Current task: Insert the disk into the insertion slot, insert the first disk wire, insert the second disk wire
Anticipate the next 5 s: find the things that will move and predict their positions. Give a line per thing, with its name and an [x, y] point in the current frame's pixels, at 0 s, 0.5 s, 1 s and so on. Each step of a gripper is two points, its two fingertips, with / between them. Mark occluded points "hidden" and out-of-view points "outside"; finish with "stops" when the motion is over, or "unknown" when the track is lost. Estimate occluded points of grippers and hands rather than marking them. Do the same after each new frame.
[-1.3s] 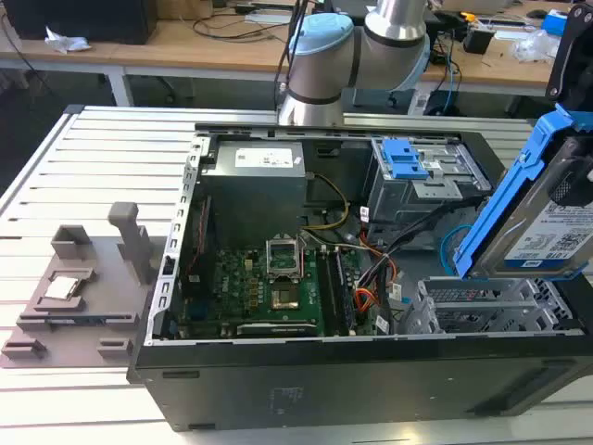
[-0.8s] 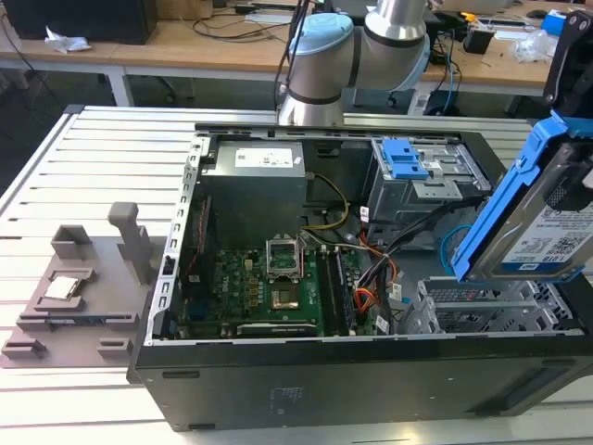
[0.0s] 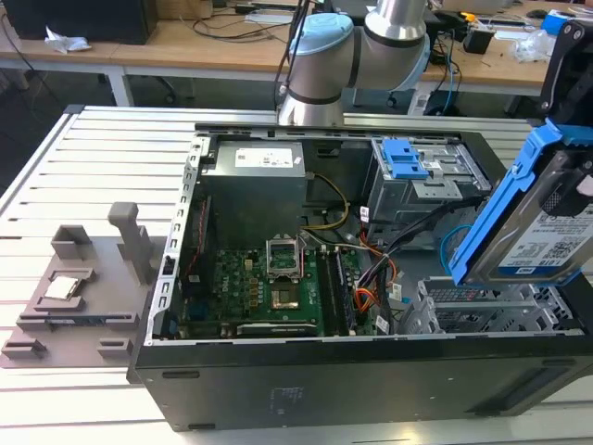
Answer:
hard disk in blue caddy: [555, 210] [553, 213] [551, 215] [549, 218] [547, 221] [544, 223] [542, 225] [540, 227] [536, 228] [533, 230] [529, 232]
gripper: [538, 181]/[557, 206] [535, 185]/[553, 210] [533, 189]/[550, 214] [531, 191]/[549, 216] [529, 194]/[546, 219] [527, 197]/[544, 222] [525, 200]/[542, 225] [524, 202]/[540, 227] [521, 206]/[537, 230] [517, 207]/[533, 231] [512, 206]/[527, 230]

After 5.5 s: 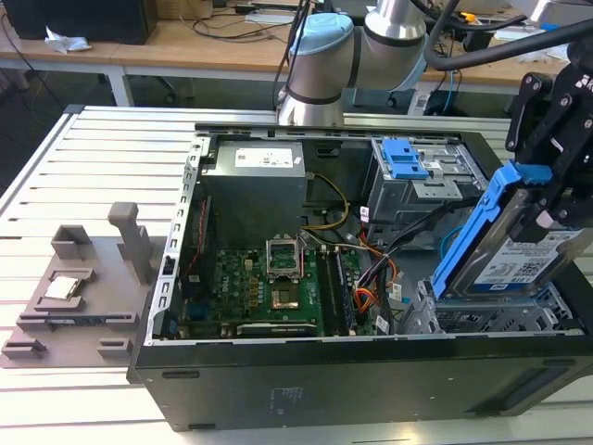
hard disk in blue caddy: [524, 235] [521, 237] [517, 241] [513, 247] [508, 253] [504, 259] [500, 265] [496, 271] [492, 277] [482, 290] [468, 308]
gripper: [507, 209]/[522, 233] [503, 210]/[516, 233] [500, 214]/[513, 237] [496, 218]/[509, 242] [494, 223]/[506, 246] [489, 229]/[501, 252] [484, 237]/[496, 260] [480, 243]/[492, 266] [477, 248]/[488, 271] [474, 252]/[485, 275] [473, 251]/[486, 277]

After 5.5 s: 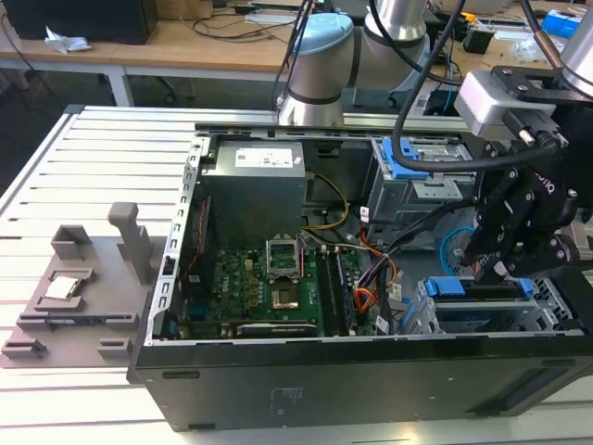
gripper: [473, 249]/[486, 278] [477, 259]/[481, 269] [479, 264]/[479, 264] [479, 264]/[480, 264] [494, 263]/[494, 263] [494, 266]/[494, 266] [492, 270]/[493, 271] [489, 274]/[490, 274] stops

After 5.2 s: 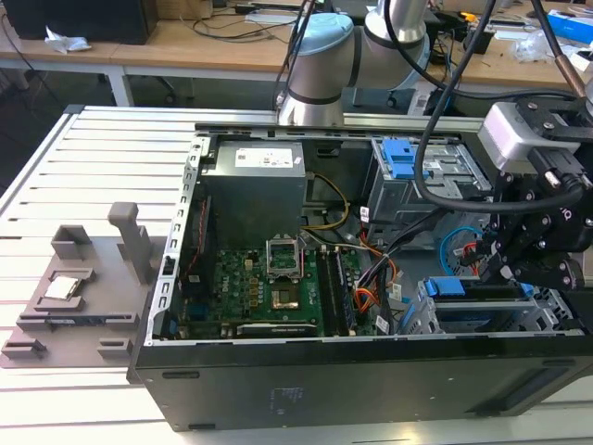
gripper: [491, 276]/[491, 277] [493, 272]/[493, 273] [496, 262]/[496, 263] [496, 252]/[496, 253] [492, 244]/[500, 261] [499, 240]/[510, 263] [513, 237]/[525, 259] [509, 238]/[519, 260] [505, 238]/[514, 258] [502, 233]/[510, 254] [497, 235]/[505, 255]

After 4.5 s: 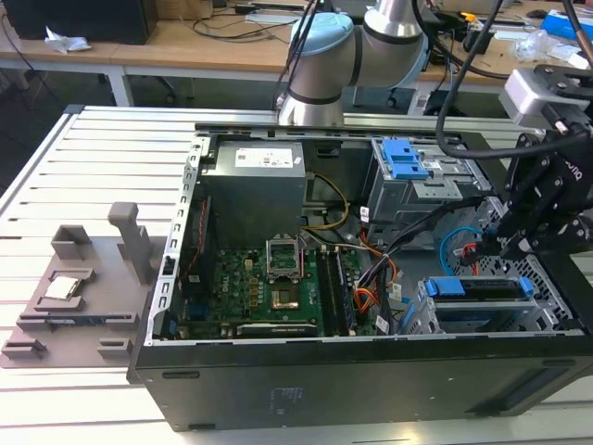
gripper: [502, 233]/[510, 254] [497, 235]/[505, 255] [499, 241]/[508, 261] [503, 249]/[512, 271] [499, 255]/[507, 277] [499, 254]/[508, 276] [500, 250]/[508, 272] [498, 245]/[506, 266] [487, 245]/[495, 267] [485, 248]/[492, 269] [487, 254]/[490, 264]

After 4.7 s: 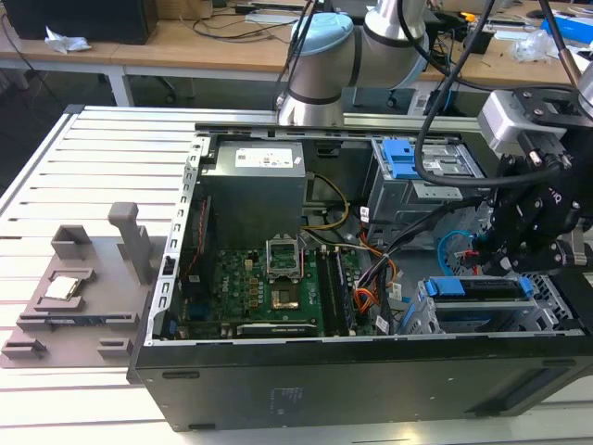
red power wire with black connector: [473, 258] [476, 260] [478, 262] [480, 264] [483, 266] stops
gripper: [485, 248]/[492, 269] [487, 256]/[490, 262] [490, 260]/[492, 266] [497, 265]/[499, 271] [499, 268]/[501, 274] [499, 269]/[501, 276] [500, 272]/[502, 278] [500, 273]/[502, 280] [499, 272]/[503, 282] [499, 270]/[504, 283] [498, 267]/[505, 286]

